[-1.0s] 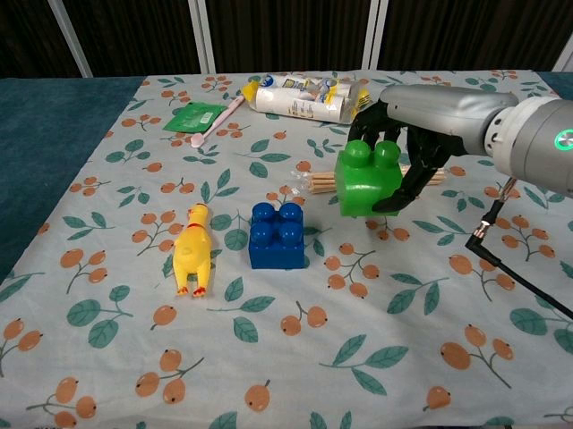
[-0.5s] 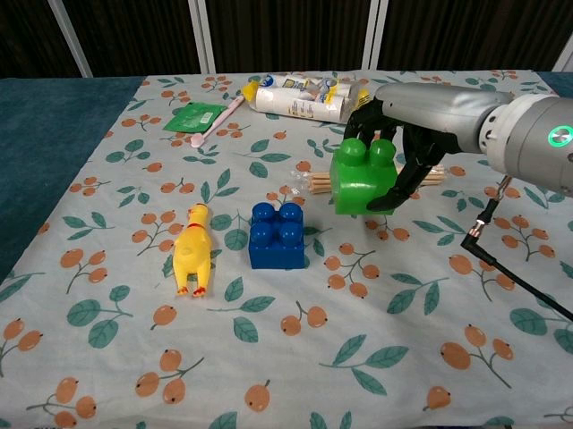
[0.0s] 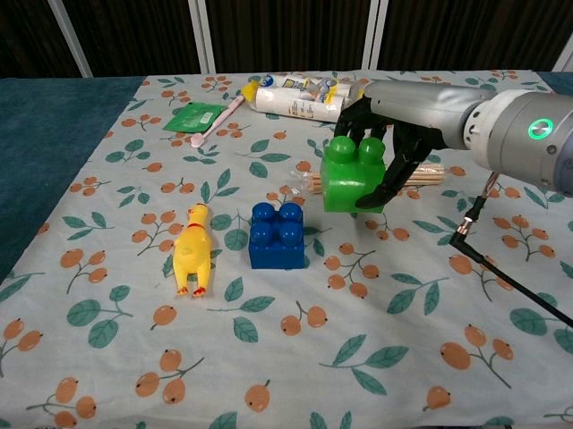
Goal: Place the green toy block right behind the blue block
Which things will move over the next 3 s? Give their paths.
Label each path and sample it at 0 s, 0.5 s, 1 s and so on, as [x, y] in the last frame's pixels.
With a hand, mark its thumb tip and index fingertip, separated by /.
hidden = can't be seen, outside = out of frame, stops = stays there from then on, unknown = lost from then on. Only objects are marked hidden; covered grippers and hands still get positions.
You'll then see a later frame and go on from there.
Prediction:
green toy block: [353, 176] [304, 184] [298, 184] [296, 193] [295, 204] [299, 198] [300, 198]
blue toy block: [277, 237] [277, 237] [276, 236] [272, 240] [268, 246] [278, 241] [278, 241]
robot hand: [359, 204]/[339, 141] [308, 211]/[290, 151] [300, 210]/[285, 151] [298, 218]/[282, 160] [298, 228]/[279, 172] [312, 219]/[284, 157] [334, 207]/[289, 114]

